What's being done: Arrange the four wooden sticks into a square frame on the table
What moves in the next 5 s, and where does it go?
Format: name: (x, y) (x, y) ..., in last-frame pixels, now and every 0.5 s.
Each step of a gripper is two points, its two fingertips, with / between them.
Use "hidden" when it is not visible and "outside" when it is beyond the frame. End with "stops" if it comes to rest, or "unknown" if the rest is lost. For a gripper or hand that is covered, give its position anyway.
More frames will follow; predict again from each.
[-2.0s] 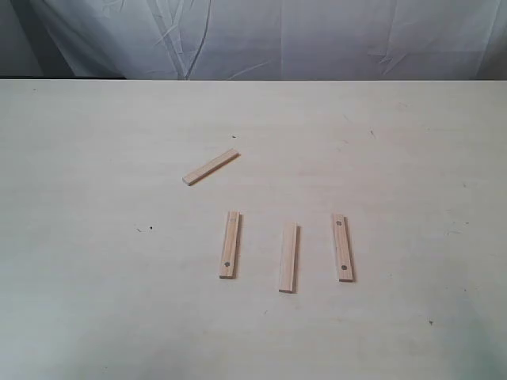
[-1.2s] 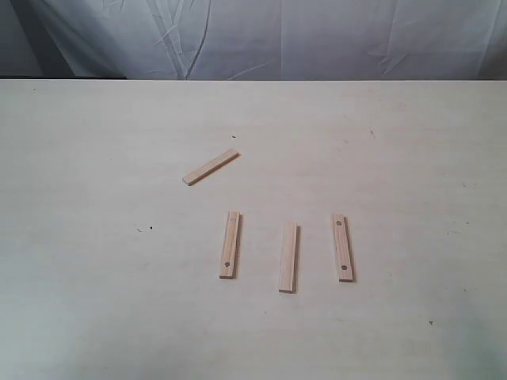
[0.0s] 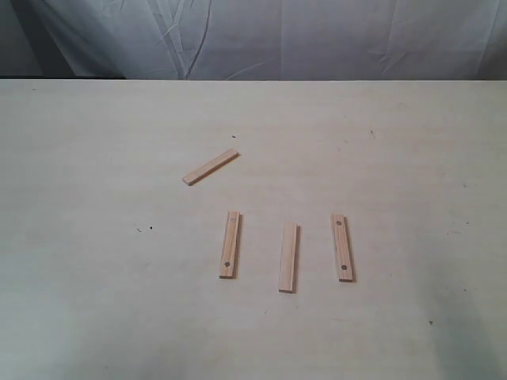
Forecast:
plain wooden stick: (211, 167) (211, 167) (211, 167) (211, 167) (211, 167) (211, 167) (211, 167) (211, 167) (211, 167) (225, 167) (248, 167)
wooden stick with two dots: (342, 248) (342, 248) (342, 248) (342, 248) (334, 221) (325, 195) (317, 169) (265, 158) (248, 161) (260, 162) (283, 160)
robot's right gripper: outside outside (392, 197)/(392, 197) (338, 226)/(338, 226) (332, 245)/(358, 247) (335, 251)/(352, 252) (309, 174)/(323, 170) (253, 153)/(265, 147) (236, 173)/(246, 167) (238, 168)/(247, 161) (248, 158)/(257, 151)

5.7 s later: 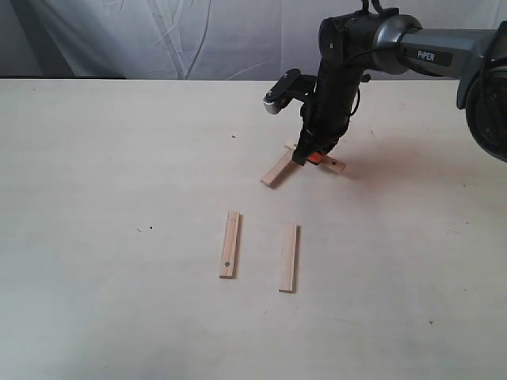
plain wooden stick: (288, 257) (288, 257) (288, 257) (288, 257) (288, 257) (288, 257) (292, 243) (296, 213) (298, 185) stops
robot's right gripper: (313, 163)/(320, 154) (311, 162)/(321, 151) (290, 155)/(309, 151) (272, 234)/(295, 229) (269, 256)/(302, 253) (268, 253)/(298, 252) (280, 261)/(297, 261) (284, 190)/(297, 184) (295, 192)/(301, 181) (295, 195)/(302, 183) (307, 163)/(307, 162)

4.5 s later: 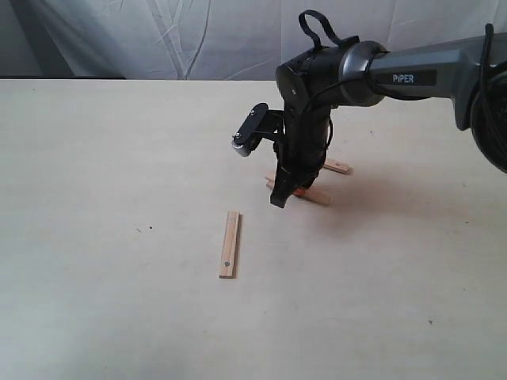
wooden stick with two dots: (230, 245) (230, 245) (230, 245) (230, 245) (230, 245) (230, 245) (230, 245) (230, 245) (230, 245) (232, 232) (239, 201)
robot's left gripper: outside outside outside outside outside outside outside (178, 212)/(178, 212) (226, 226)/(230, 228) (215, 242)/(240, 247) (223, 224)/(239, 228)
robot's right gripper: (295, 195)/(302, 183) (307, 163)/(307, 162) (476, 166)/(476, 166) outside outside outside outside outside stops

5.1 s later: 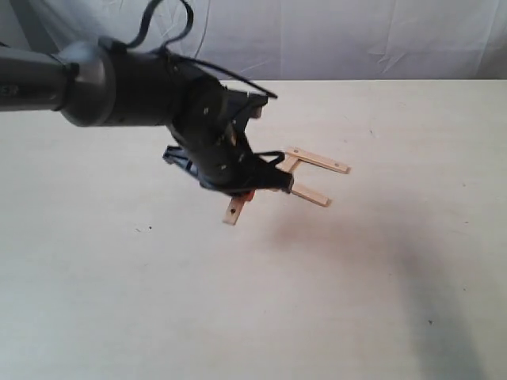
wooden stick with two dots: (240, 195) (282, 184) (321, 184) (327, 182) (328, 185) stops
robot's left gripper: (236, 195)/(251, 199) (294, 158)/(309, 162) (317, 183)/(331, 188) (324, 177)/(337, 183) (322, 181)/(336, 186) (314, 184)/(334, 194) (295, 157)/(298, 159) (253, 47)/(253, 48) (134, 24)/(134, 25) (65, 80)/(65, 80) (60, 78)/(60, 78)

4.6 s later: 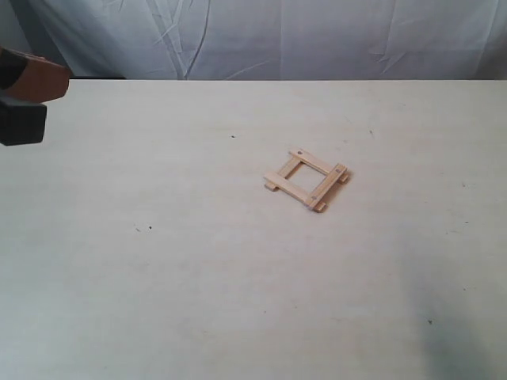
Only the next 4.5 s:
robot's left gripper: (65, 80)/(65, 80) (60, 78)/(60, 78) (58, 77)/(59, 77) (58, 77)/(59, 77) outside outside outside outside outside outside

